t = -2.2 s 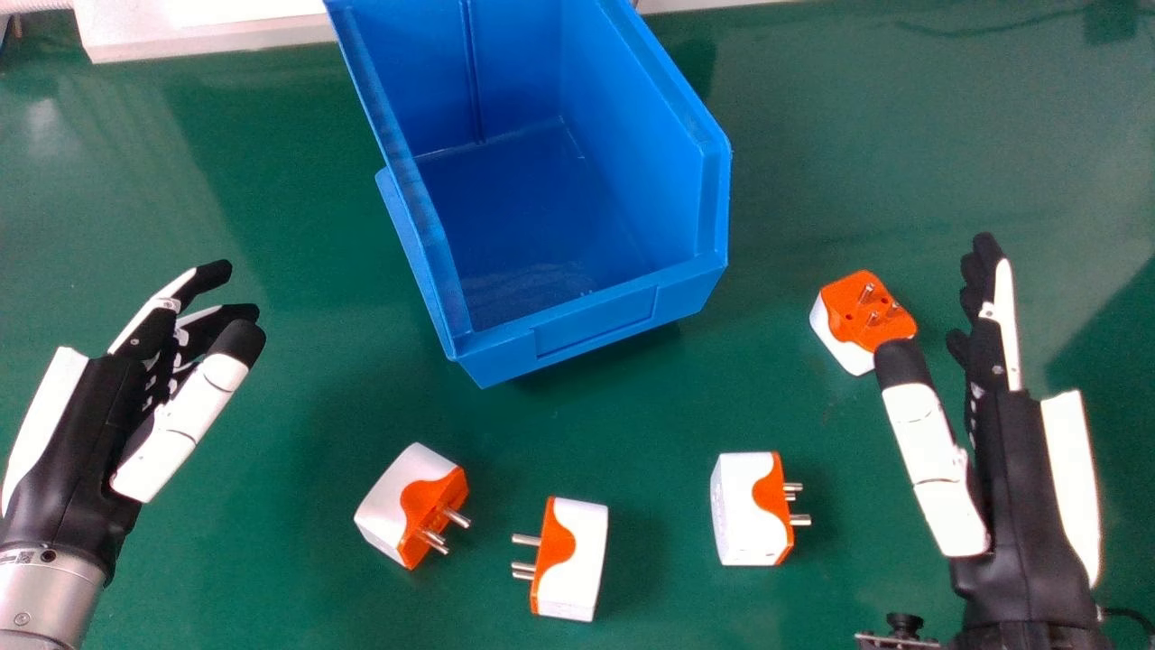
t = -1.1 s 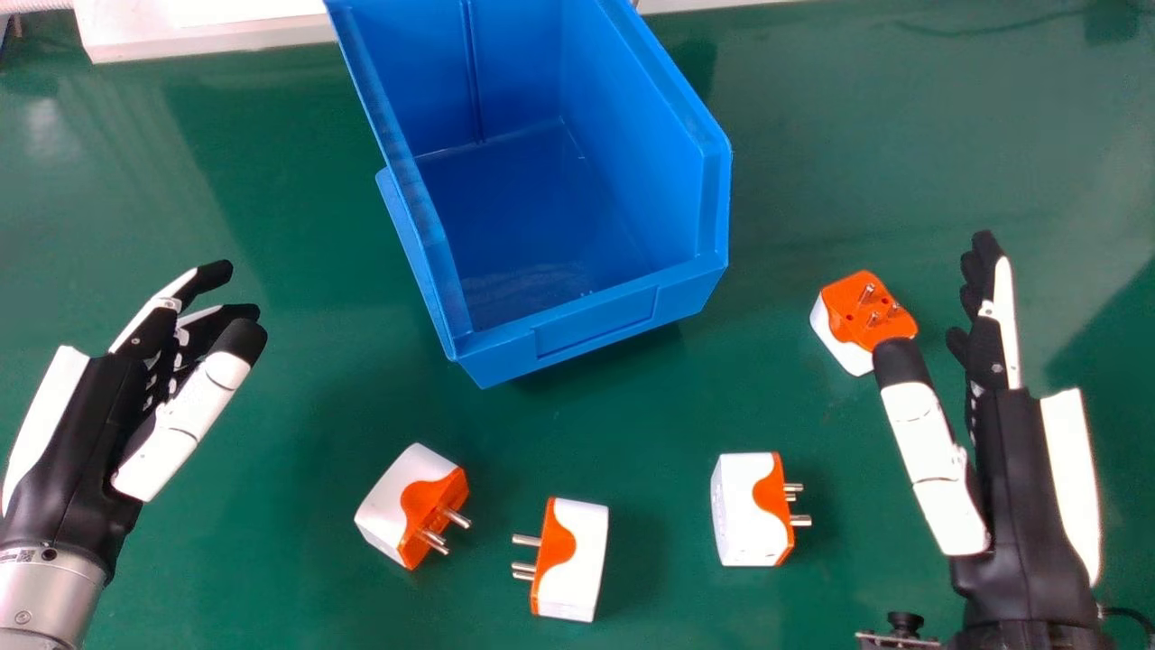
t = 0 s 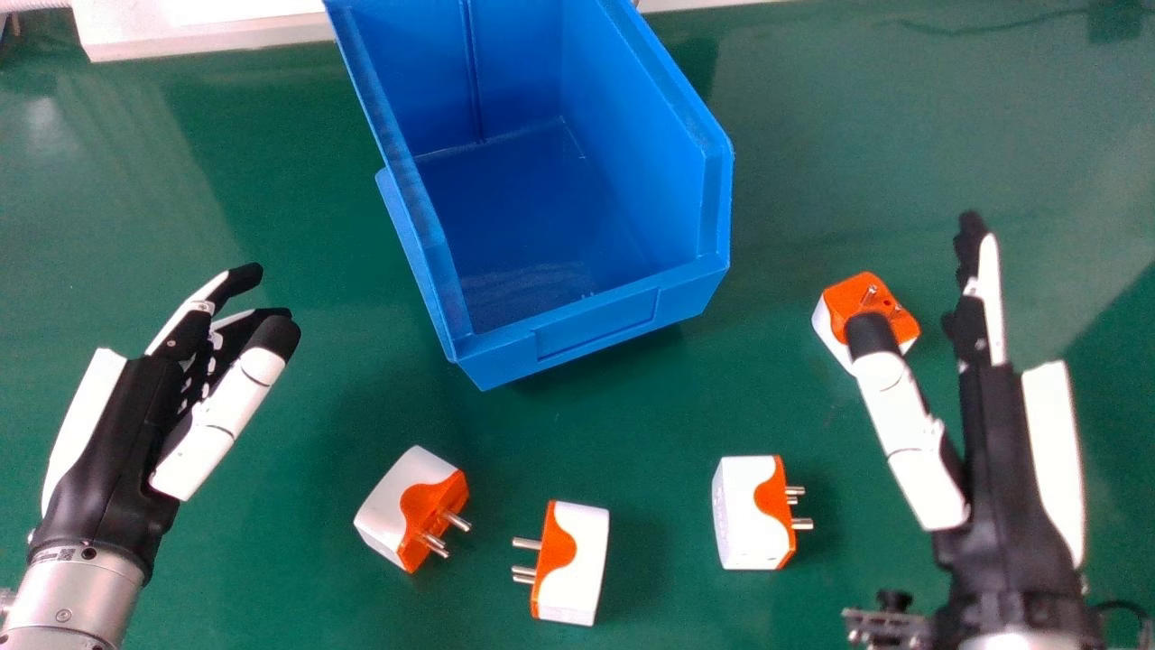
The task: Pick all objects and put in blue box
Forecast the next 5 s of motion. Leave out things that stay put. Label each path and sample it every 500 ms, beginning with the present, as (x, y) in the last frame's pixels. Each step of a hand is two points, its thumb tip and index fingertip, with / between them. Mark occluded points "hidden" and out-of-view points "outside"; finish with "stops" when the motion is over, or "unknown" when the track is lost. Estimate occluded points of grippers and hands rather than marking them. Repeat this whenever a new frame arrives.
left robot hand: (289, 325)/(258, 271) (281, 323)/(256, 276) (276, 321)/(254, 276) (272, 318)/(253, 274) (267, 314)/(245, 271) (265, 309)/(242, 266) (263, 306)/(241, 264) stops
right robot hand: (866, 320)/(971, 217) (794, 430)/(919, 318) (747, 468)/(877, 341) (697, 518)/(845, 374) (697, 547)/(854, 399) (718, 558)/(874, 413) (728, 577)/(871, 430) (701, 580)/(831, 424) (682, 581)/(799, 415) (664, 551)/(769, 392) (664, 555)/(751, 395)

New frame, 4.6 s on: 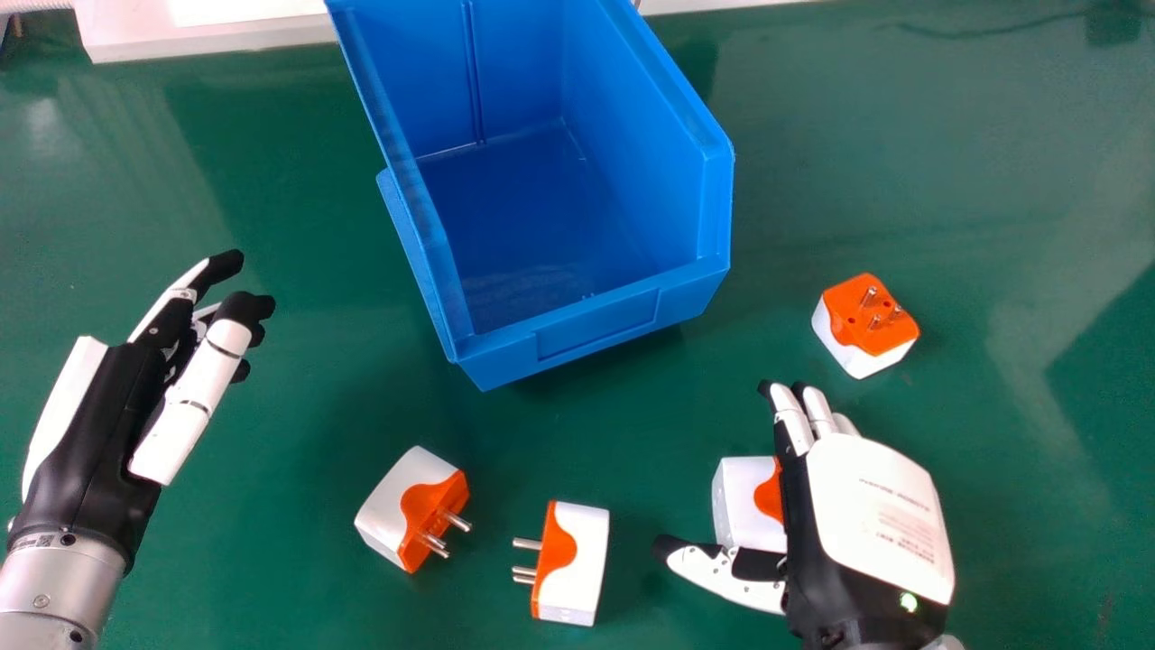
right robot hand: (661, 543)/(763, 386) (665, 558)/(748, 397) (669, 572)/(732, 407) (673, 587)/(716, 417) (691, 590)/(716, 419) (716, 616)/(711, 439) (731, 602)/(720, 428) (745, 589)/(729, 417) (748, 589)/(727, 420) (751, 590)/(725, 424) (755, 594)/(724, 430)

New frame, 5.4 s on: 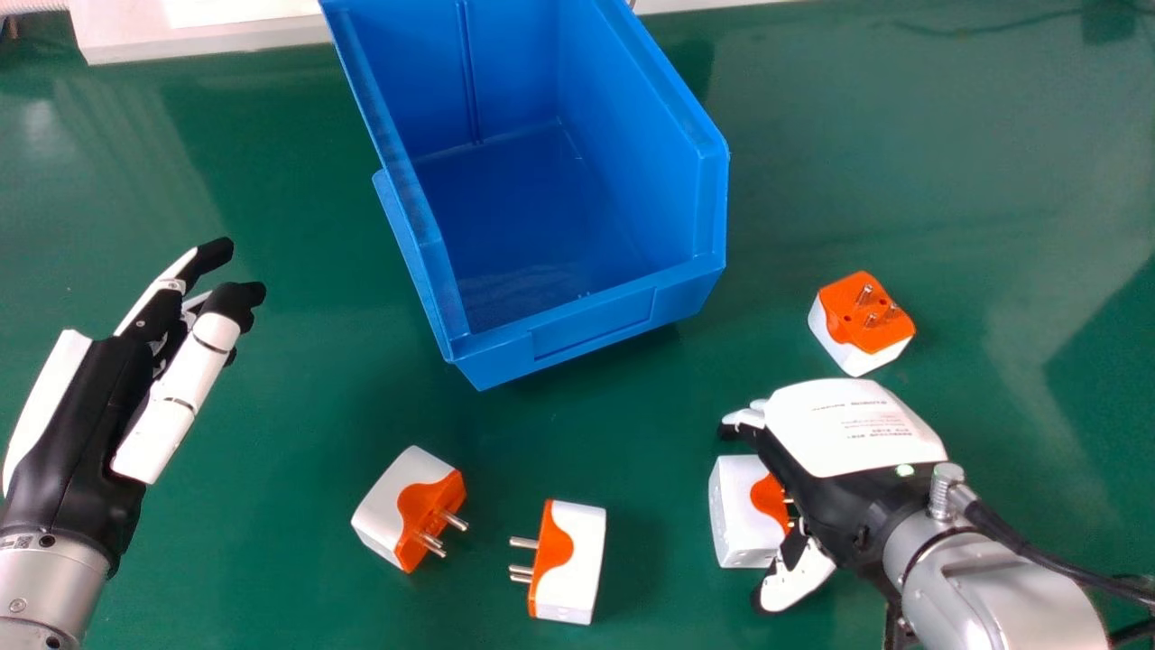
white and orange plug adapter: (753, 509) (750, 509) (748, 509) (747, 510) (744, 509) (729, 467) (694, 368) (643, 269) (592, 170) (559, 119) (554, 140)
left robot hand: (253, 287)/(229, 246) (255, 285)/(232, 242) (258, 282)/(234, 239) (259, 280)/(236, 236) (260, 278)/(236, 234) (259, 277)/(236, 233) (261, 277)/(240, 234) (267, 278)/(250, 236) (274, 279)/(260, 239) (281, 281)/(268, 242) (290, 282)/(276, 245)
right robot hand: (758, 596)/(724, 432) (760, 584)/(725, 437) (761, 573)/(727, 443) (761, 572)/(726, 445) (751, 575)/(724, 443) (727, 542)/(712, 398) (691, 447)/(678, 298) (645, 347)/(626, 199) (600, 246)/(574, 99) (570, 193)/(541, 49) (564, 210)/(536, 73)

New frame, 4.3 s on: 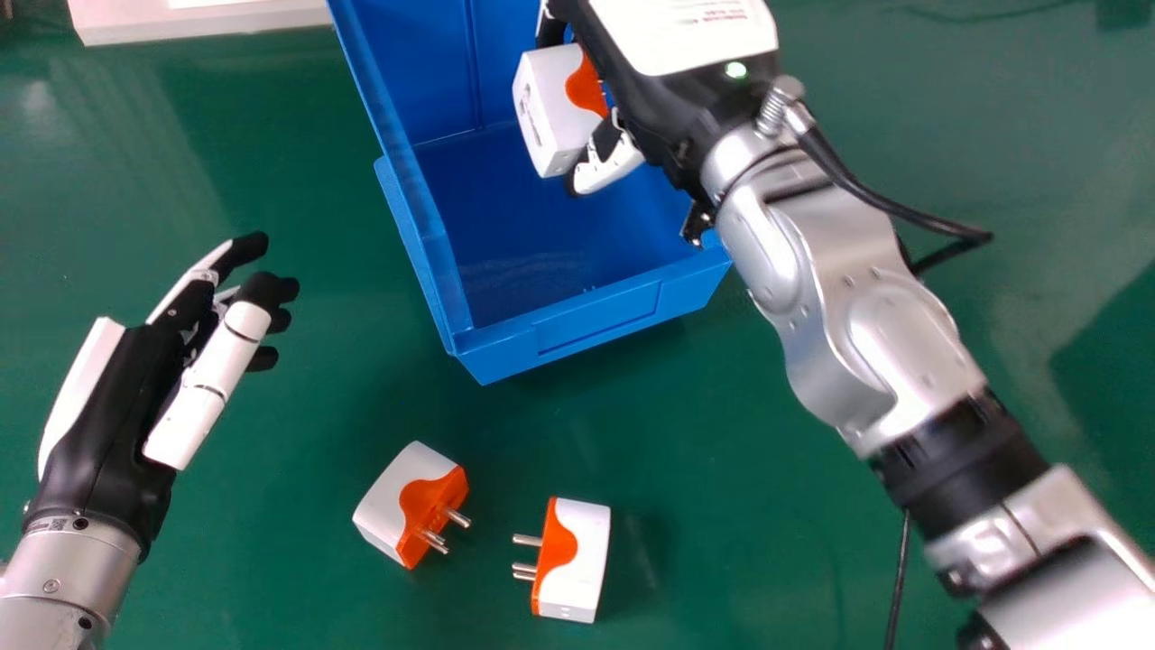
white and orange plug adapter: (561, 110) (556, 131) (550, 152) (545, 173) (548, 181) (551, 180) (552, 165) stops
left robot hand: (278, 280)/(265, 240) (286, 282)/(273, 244) (295, 283)/(281, 247) (303, 285)/(289, 251) (313, 282)/(298, 246) (320, 277)/(304, 241) (321, 270)/(305, 235) (320, 265)/(304, 231) stops
right robot hand: (572, 186)/(543, 40) (566, 203)/(538, 64) (560, 221)/(534, 88) (554, 238)/(529, 112) (552, 227)/(522, 84) (546, 218)/(518, 53) (534, 213)/(518, 19) (536, 217)/(547, 3) (597, 258)/(649, 44) (690, 321)/(786, 114) (783, 385)/(924, 185)

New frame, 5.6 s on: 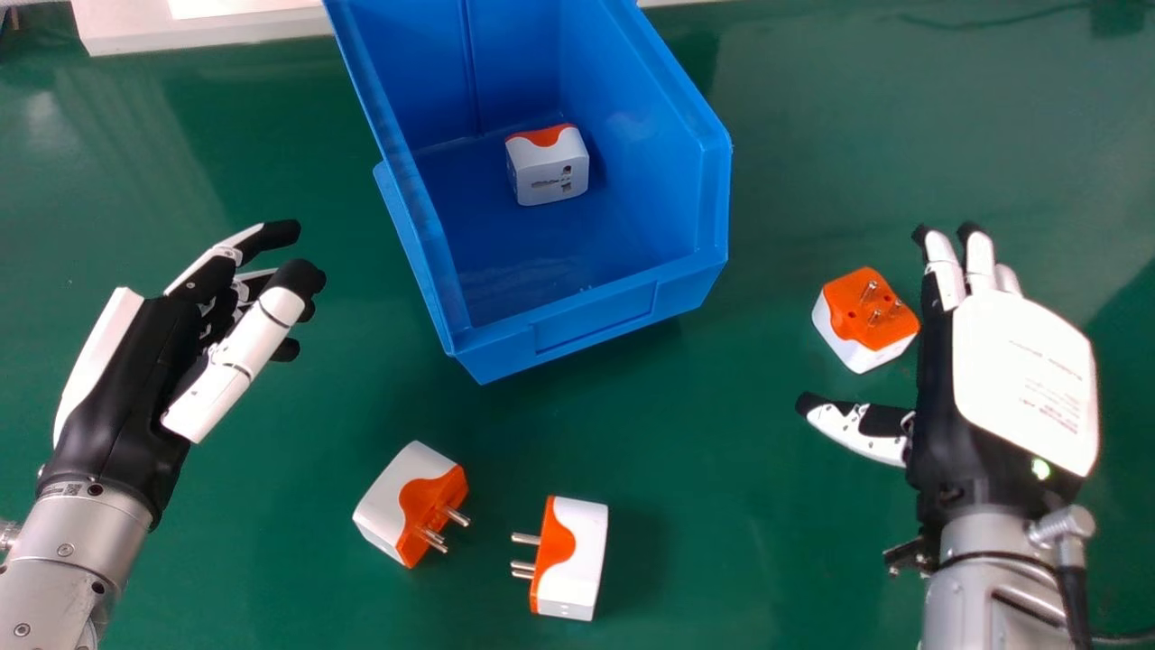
white and orange plug adapter: (866, 320) (866, 320) (866, 320) (866, 320) (866, 320) (866, 320) (866, 320) (866, 320) (865, 324) (863, 328) (859, 343)
right robot hand: (803, 403)/(922, 233) (827, 422)/(897, 265) (851, 402)/(913, 267) (846, 384)/(910, 259) (826, 381)/(890, 257) (807, 377)/(870, 255) (813, 384)/(876, 259) (819, 390)/(883, 264) (819, 381)/(869, 267) (818, 372)/(855, 269) (812, 368)/(843, 279)

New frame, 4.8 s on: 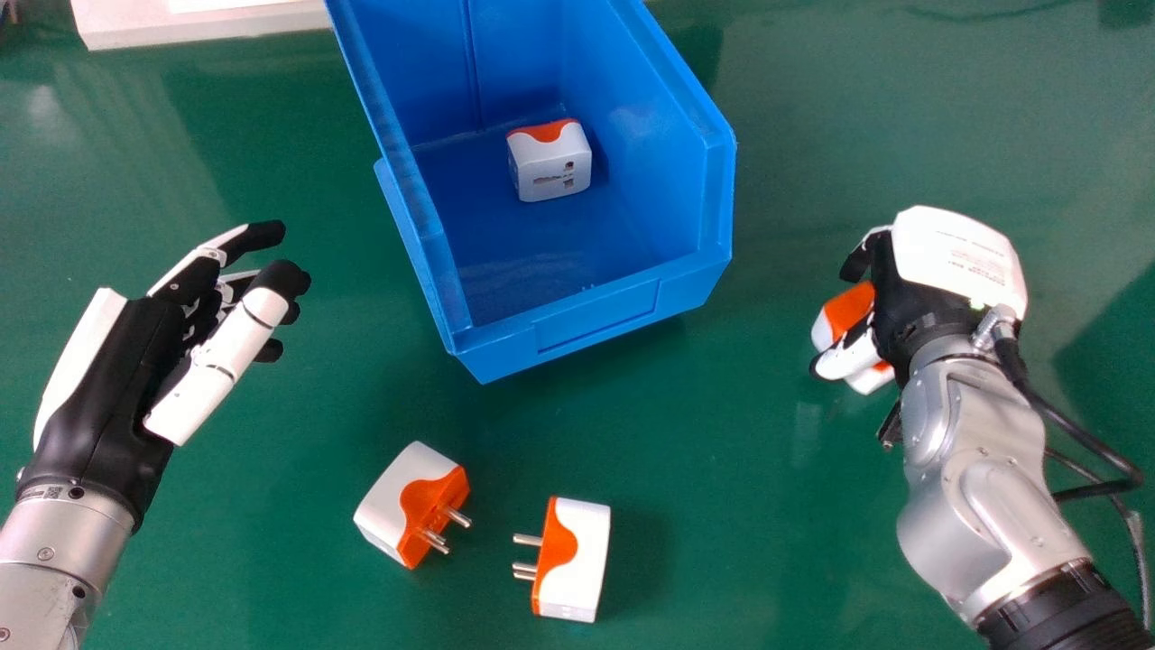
white and orange plug adapter: (861, 338) (855, 350) (861, 352) (863, 332) (864, 315) (864, 311) (866, 325) (864, 323) (848, 319) (814, 313) (780, 309)
right robot hand: (816, 368)/(846, 274) (807, 368)/(837, 285) (814, 370)/(845, 291) (810, 325)/(863, 267) (818, 297)/(882, 245) (818, 291)/(888, 235) (819, 303)/(890, 249) (818, 302)/(888, 246) (801, 299)/(872, 235) (767, 295)/(840, 226) (733, 291)/(805, 220)

